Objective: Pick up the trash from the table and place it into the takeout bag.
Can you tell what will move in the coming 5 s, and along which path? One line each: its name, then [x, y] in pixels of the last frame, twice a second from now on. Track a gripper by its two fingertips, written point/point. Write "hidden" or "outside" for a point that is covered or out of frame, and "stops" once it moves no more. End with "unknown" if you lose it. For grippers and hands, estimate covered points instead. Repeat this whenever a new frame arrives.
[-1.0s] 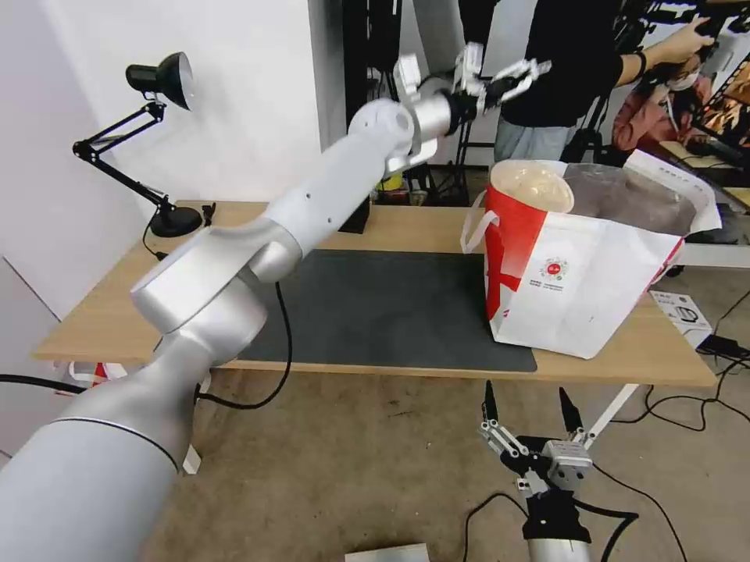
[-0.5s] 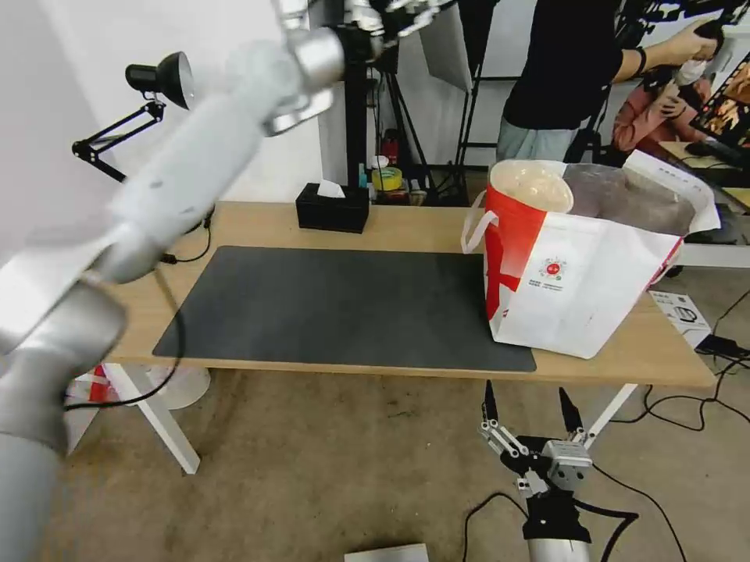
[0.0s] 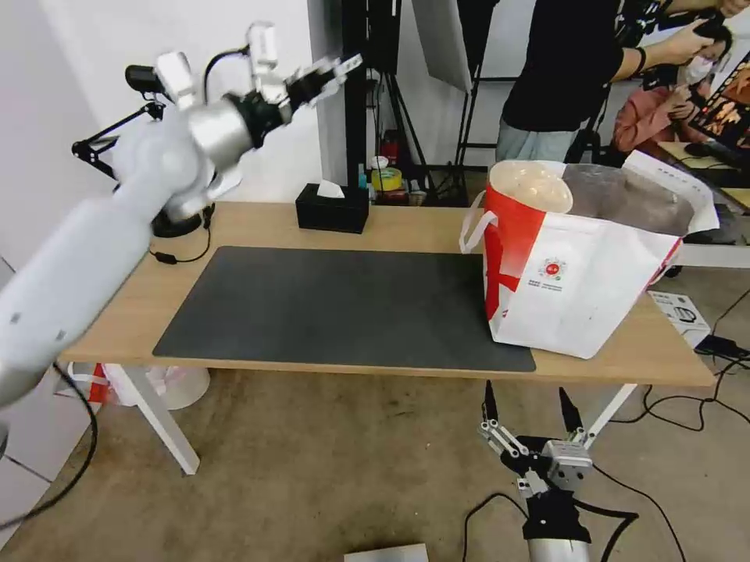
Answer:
robot's left gripper: [343, 65]/[375, 50] [326, 175]/[361, 177] [339, 261]/[385, 281] [306, 278]/[365, 303] [222, 290]/[292, 303] [183, 320]/[253, 321] [199, 345]/[266, 341] [196, 361]/[263, 358] [206, 373]/[270, 373] stops

